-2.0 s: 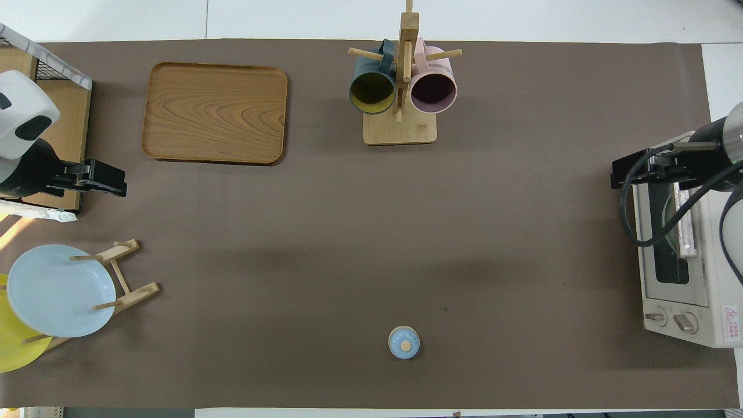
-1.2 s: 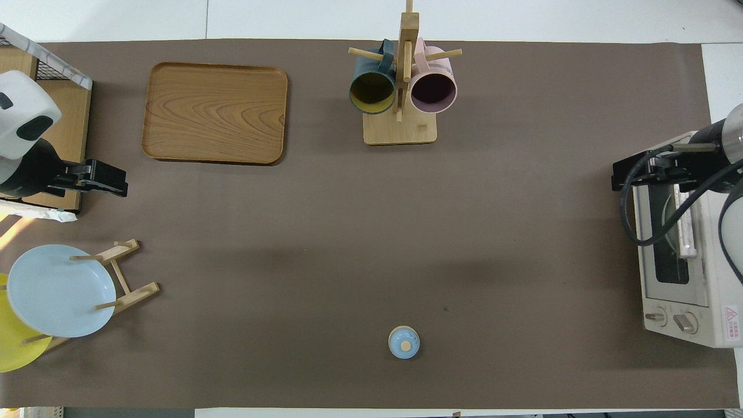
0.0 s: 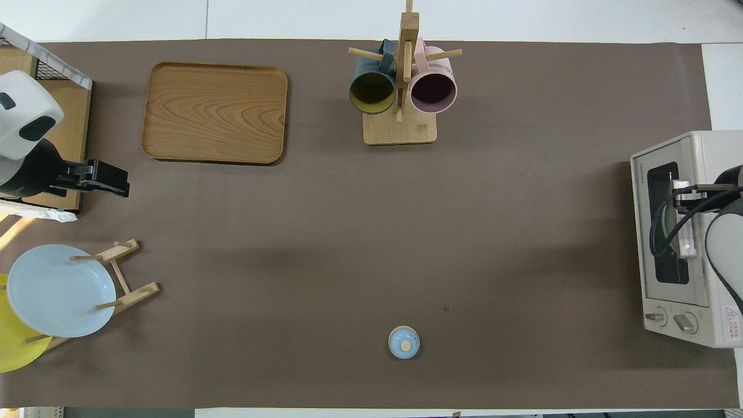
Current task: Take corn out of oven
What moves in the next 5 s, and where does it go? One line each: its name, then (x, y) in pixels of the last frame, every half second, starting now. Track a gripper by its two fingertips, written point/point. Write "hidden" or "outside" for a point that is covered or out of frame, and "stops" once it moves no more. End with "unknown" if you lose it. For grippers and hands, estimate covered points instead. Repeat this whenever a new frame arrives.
toaster oven door: (670, 222) (670, 222) (659, 222) (643, 222) (623, 224) (614, 225) (607, 227) stops
robot's right gripper: (684, 208)/(684, 208) (683, 213)/(683, 213) (670, 214)/(669, 214) (634, 216)/(634, 216) (591, 219)/(590, 219) (572, 221)/(571, 221) (562, 222)/(562, 222) (551, 224)/(551, 224) (574, 211)/(559, 211) (619, 222)/(602, 220) (620, 229)/(605, 229)

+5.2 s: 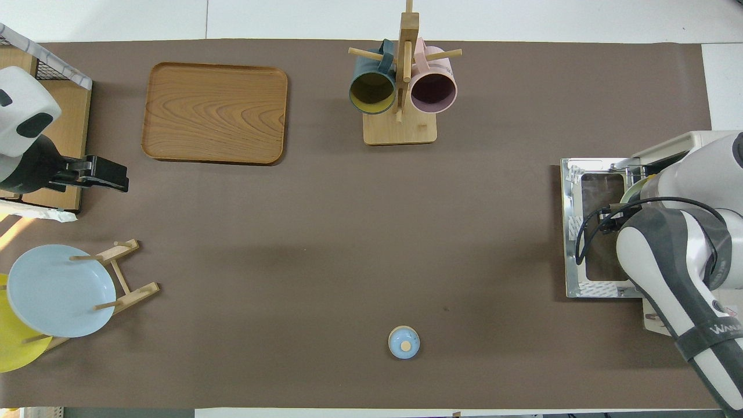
light green plate: (661, 217) (661, 223) (662, 228) hidden hidden (406, 242) stops
yellow corn cob: (658, 215) hidden hidden hidden hidden (412, 242) (410, 235) hidden (407, 236) stops
robot's left gripper: (121, 183)/(61, 184) (121, 181)/(61, 182) (120, 181)/(61, 182) (120, 181)/(60, 182) (119, 179)/(59, 180) (118, 176)/(58, 177) (118, 175)/(58, 176) (134, 172)/(76, 173) (218, 174)/(168, 172) (328, 187)/(284, 180) (400, 224)/(360, 207)
robot's right gripper: (622, 230)/(606, 230) (628, 233)/(613, 234) (620, 237)/(618, 237) (548, 232)/(547, 232) (457, 236)/(455, 236) (369, 241)/(368, 241) (375, 229)/(361, 228) (439, 199)/(439, 199) (513, 219)/(513, 219) (551, 225)/(551, 224) (557, 225)/(556, 225)

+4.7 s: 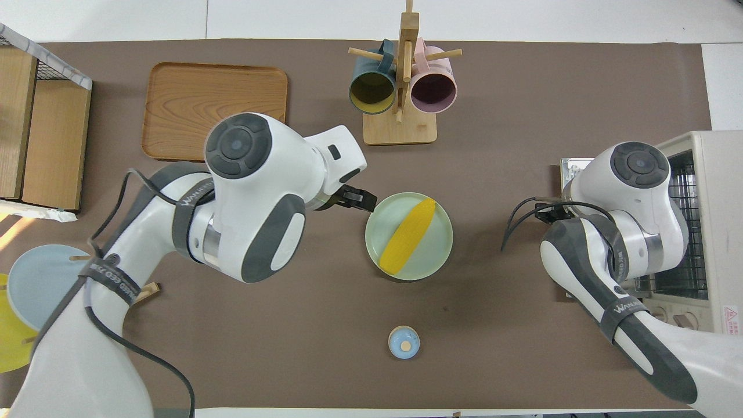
toaster oven door: (602, 228) (603, 227) (616, 225) (656, 223) (670, 222) stops
yellow corn cob: (407, 236) (407, 236) (407, 236) (407, 236) (407, 236) (408, 236) (399, 233) (304, 186) (215, 144) (210, 111) (214, 95)
robot's left gripper: (362, 201)/(318, 189) (408, 230)/(369, 212) (421, 250)/(387, 225) (419, 249)/(387, 223) (423, 254)/(393, 228) (419, 250)/(400, 235) (402, 234)/(381, 221) (297, 184)/(271, 177) (214, 143)/(189, 145) (223, 105)/(200, 107) (224, 97)/(202, 100)
robot's right gripper: (556, 224)/(556, 224) (558, 225)/(558, 225) (581, 222)/(581, 222) (676, 216)/(676, 216) (685, 216)/(684, 216) (703, 215)/(671, 220) (697, 206)/(638, 217) (673, 202)/(611, 211) (676, 189)/(613, 198) (666, 190)/(603, 199) (674, 189)/(610, 199)

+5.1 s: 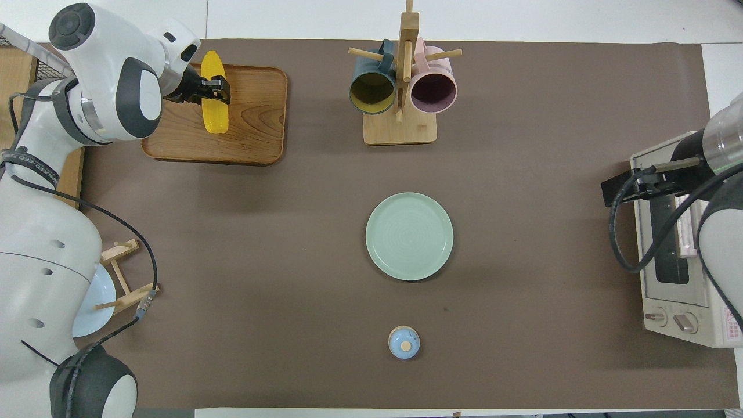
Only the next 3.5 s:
robot's left gripper: (225, 97)/(203, 100) (225, 98)/(196, 100) (219, 93)/(180, 96) (142, 96)/(92, 103) (86, 148)/(24, 157) (93, 186)/(33, 193) (93, 179)/(33, 186) (94, 180)/(32, 185)
robot's right gripper: (675, 189)/(611, 198) (669, 189)/(605, 200) (670, 189)/(606, 200) (676, 190)/(611, 200) (682, 192)/(615, 200) (680, 193)/(615, 202) (705, 188)/(638, 194) (721, 188)/(653, 191)

